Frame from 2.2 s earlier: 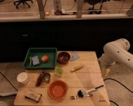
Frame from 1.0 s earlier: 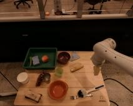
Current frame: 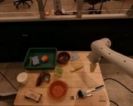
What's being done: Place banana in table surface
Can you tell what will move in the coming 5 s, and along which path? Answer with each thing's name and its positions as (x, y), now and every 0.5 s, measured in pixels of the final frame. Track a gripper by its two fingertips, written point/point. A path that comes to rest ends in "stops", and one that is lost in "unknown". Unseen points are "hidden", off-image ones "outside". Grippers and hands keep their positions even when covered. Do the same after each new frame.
robot's right gripper: (91, 72)/(87, 59) (90, 72)/(86, 60) (88, 72)/(83, 60) (86, 72)/(82, 61) (85, 73)/(80, 62) (84, 73)/(80, 63) (84, 74)/(79, 63) (84, 74)/(79, 64) (84, 74)/(79, 64) (84, 74)/(80, 65) (82, 71)/(81, 67)

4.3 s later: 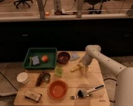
yellow banana: (77, 68) (77, 69) (77, 69) (79, 68) (80, 67) (81, 69) (82, 71) (82, 73) (82, 74) (82, 76) (82, 77)
robot's right gripper: (84, 74)/(79, 64) (83, 72)/(80, 66) (83, 68)/(82, 68) (84, 66)/(84, 66) (85, 65)/(85, 65) (86, 67)/(86, 66) (87, 68)/(87, 68) (87, 70)/(86, 69) (87, 71)/(86, 71) (87, 73)/(86, 72) (88, 74)/(86, 73)

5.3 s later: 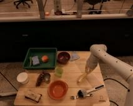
yellow banana: (83, 77) (83, 78) (84, 79) (85, 79) (85, 79) (86, 80) (87, 80) stops
robot's right gripper: (88, 74)/(87, 73) (89, 75)/(87, 73) (90, 76)/(87, 74) (90, 76)/(87, 74) (92, 78)/(86, 73) (93, 79)/(86, 73) (97, 80)/(85, 72) (98, 81)/(86, 72) stops

